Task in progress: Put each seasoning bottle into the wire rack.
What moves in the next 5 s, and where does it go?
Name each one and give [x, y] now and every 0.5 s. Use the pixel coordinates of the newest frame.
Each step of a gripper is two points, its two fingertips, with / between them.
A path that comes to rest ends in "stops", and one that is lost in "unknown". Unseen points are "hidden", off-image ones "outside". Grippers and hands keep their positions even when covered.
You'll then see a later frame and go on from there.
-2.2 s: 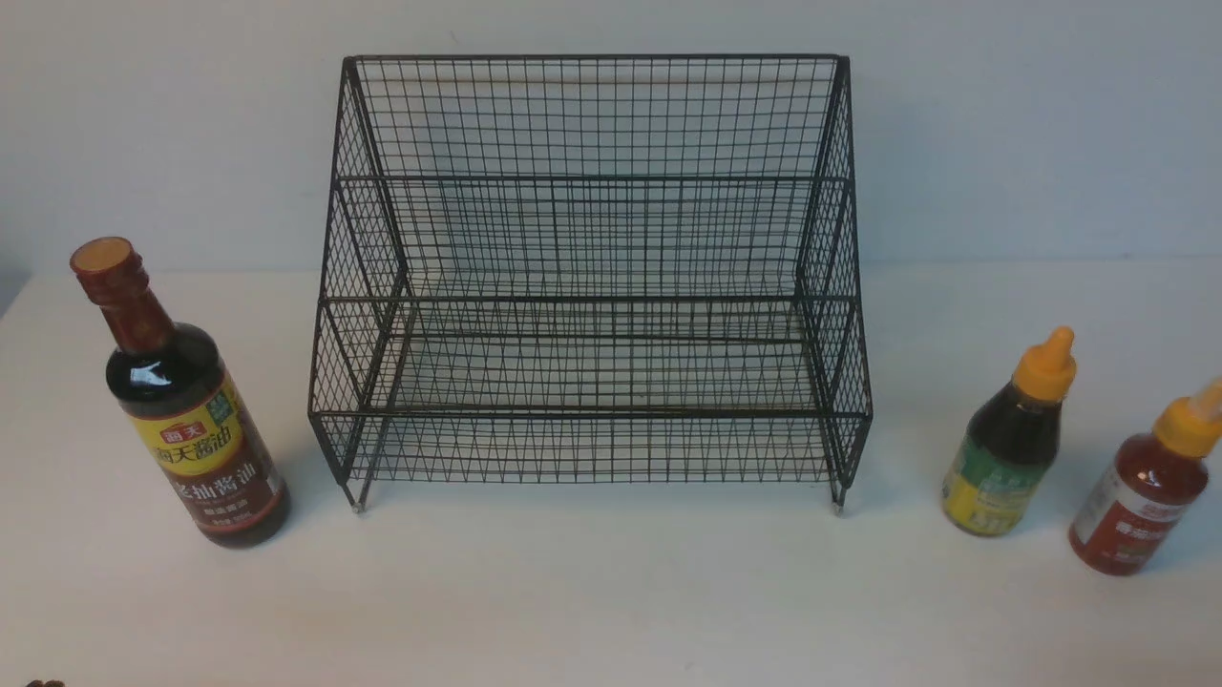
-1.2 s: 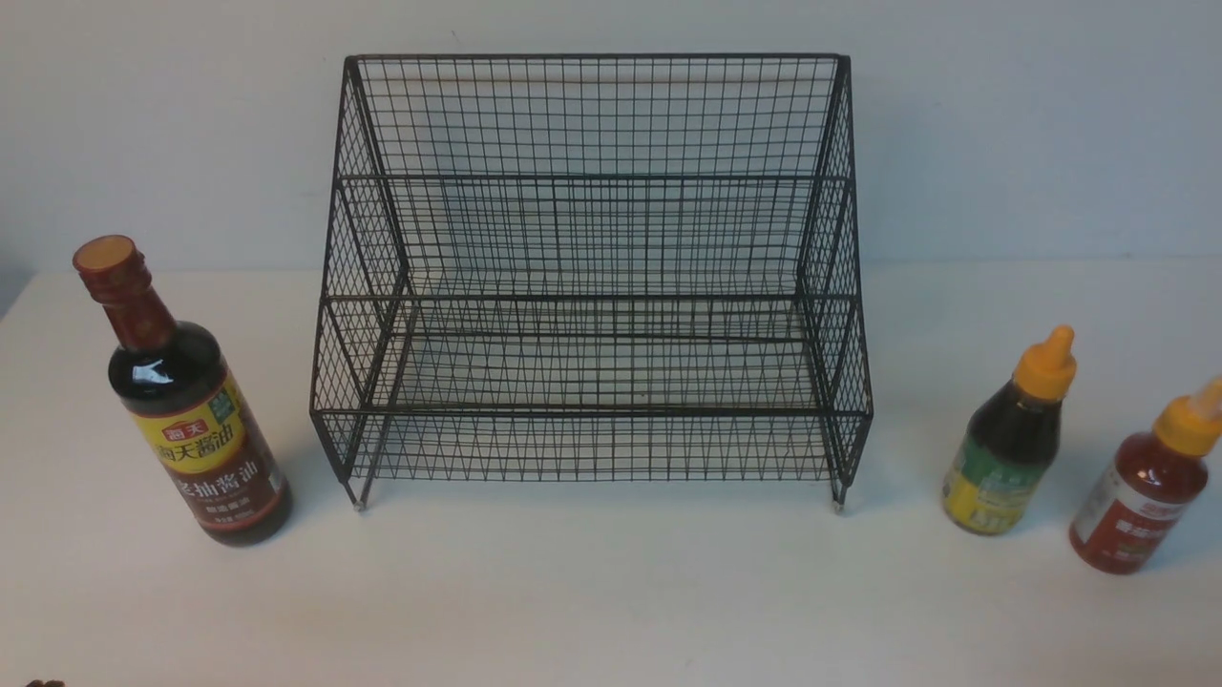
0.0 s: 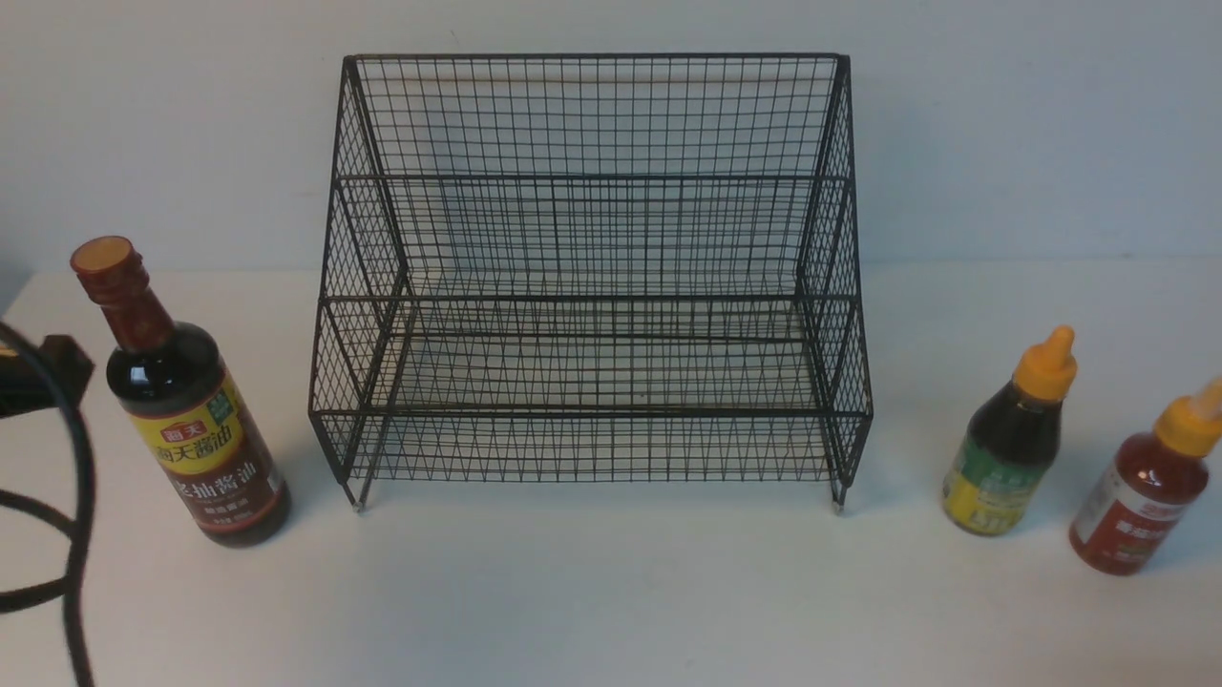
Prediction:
tall dark soy sauce bottle: [187, 406] [187, 406] [187, 406] [187, 406] [164, 432] [158, 367] [133, 171] [229, 33] [350, 17] [408, 68] [429, 138]
robot's left gripper: outside [51, 209]/[104, 214] [41, 268]/[158, 259] [102, 270]/[194, 263] [140, 273]/[187, 274] [131, 208]/[181, 211] outside outside outside outside [440, 7]/[474, 11]

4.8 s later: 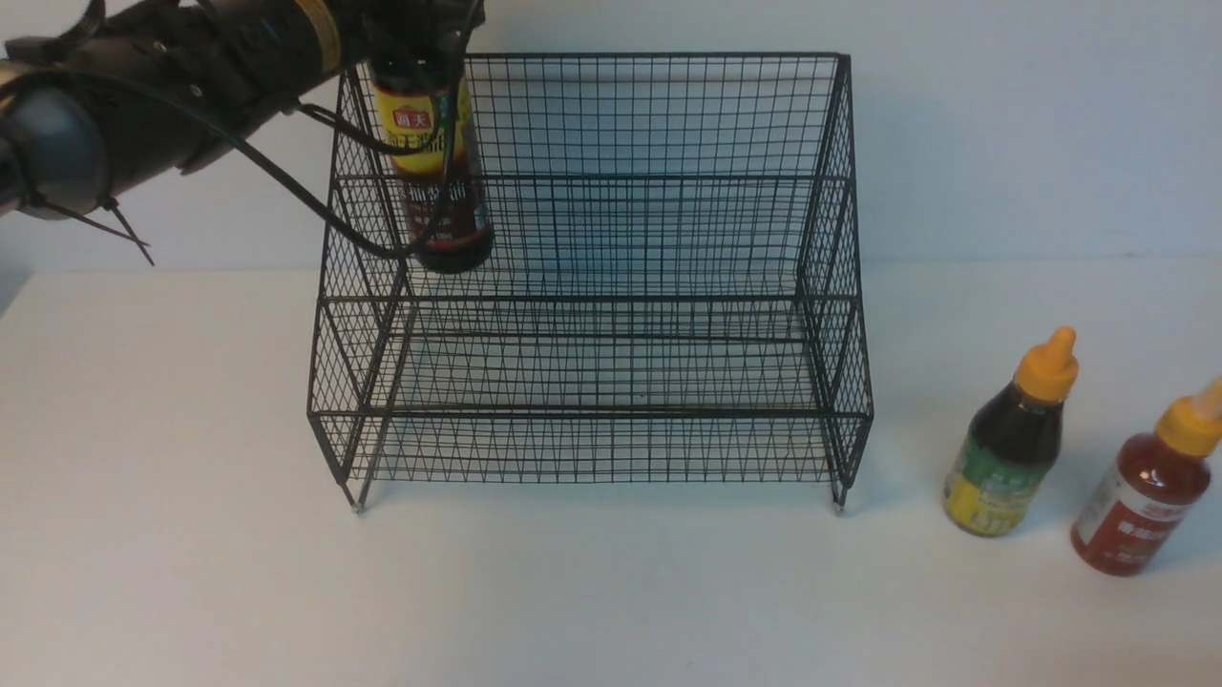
tall dark soy sauce bottle: [420, 118] [443, 168] [442, 177] [448, 189] stops
robot's left gripper: outside [452, 35]/[485, 39] [457, 38]/[491, 44] outside/[503, 14] outside outside [149, 20]/[149, 20] outside outside outside outside

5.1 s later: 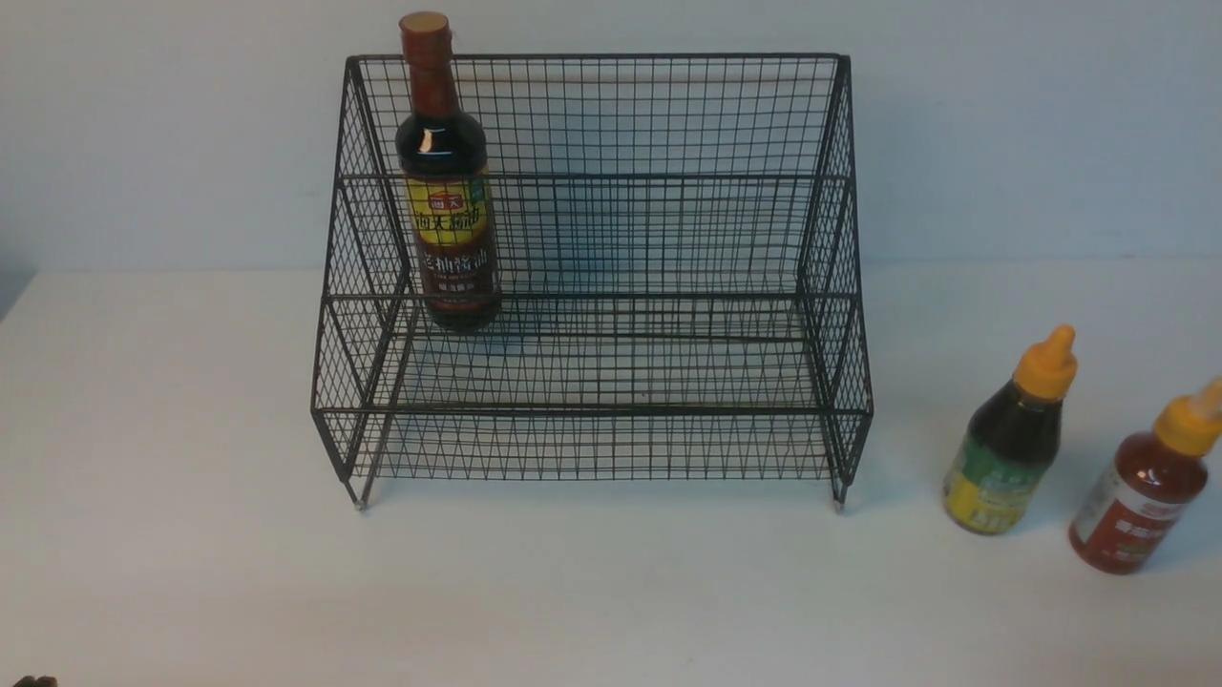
red sauce squeeze bottle: [1148, 485] [1148, 485] [1148, 485] [1148, 485] [1148, 485] [1148, 485] [1148, 485] [1148, 485] [1143, 485] [1155, 471] [1193, 393]
robot's right gripper: outside outside outside outside outside outside outside outside [1161, 405]/outside [1163, 406]/[1213, 407] outside

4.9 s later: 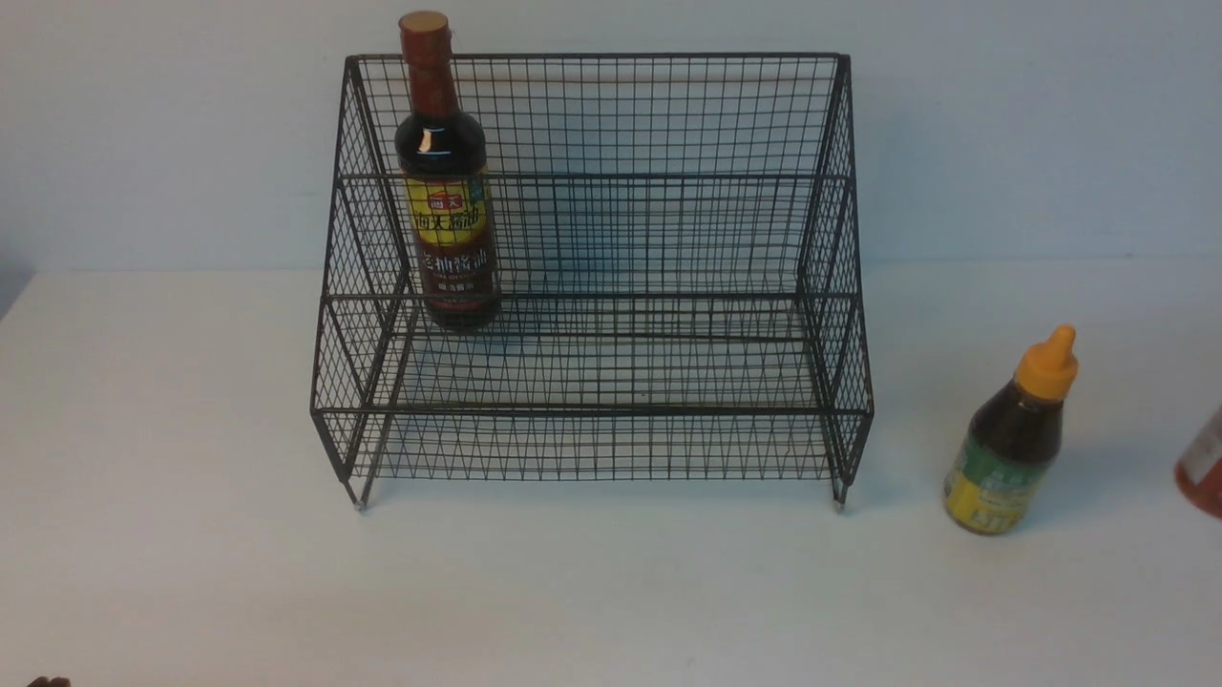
red sauce squeeze bottle: [1220, 416] [1079, 302] [841, 291] [737, 334] [730, 360] [728, 371] stops
dark squeeze bottle with green label: [1008, 441] [1008, 441] [1008, 441] [1008, 441] [1008, 441] [1008, 441] [1008, 441] [1008, 441] [1001, 443] [963, 403] [893, 293]
robot's right gripper: outside [1142, 163]/[1202, 152] [761, 150]/[805, 138] [707, 240]/[745, 228] [701, 249]/[741, 235] [711, 262]/[763, 248] [957, 107]/[1027, 94] [1090, 293]/[1162, 293] [1006, 337]/[1071, 338] [998, 312]/[1040, 306] [967, 144]/[1014, 131]

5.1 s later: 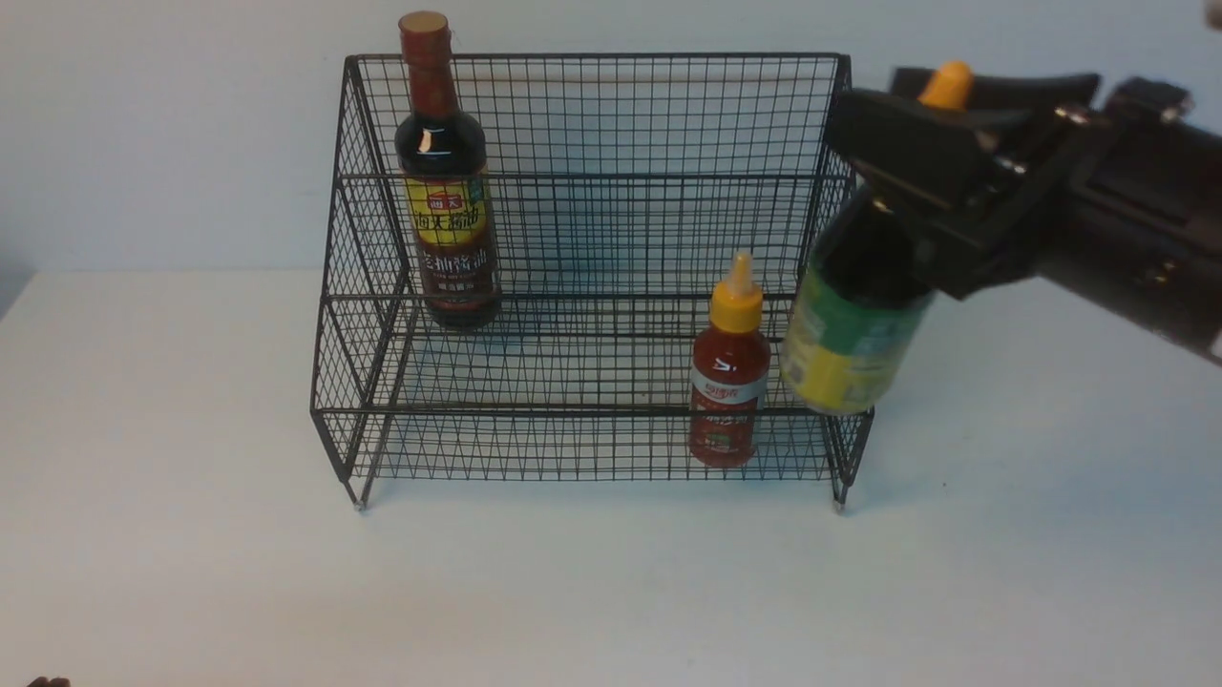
dark squeeze bottle with green label: [874, 263] [609, 277] [569, 309] [564, 344] [573, 370] stops
robot's right gripper: [849, 101]/[895, 83] [510, 149]/[552, 124] [471, 203]/[508, 178] [495, 240]/[532, 226] [485, 246]/[542, 225] [636, 111]/[705, 90] [1125, 93]/[1125, 93] outside outside outside outside

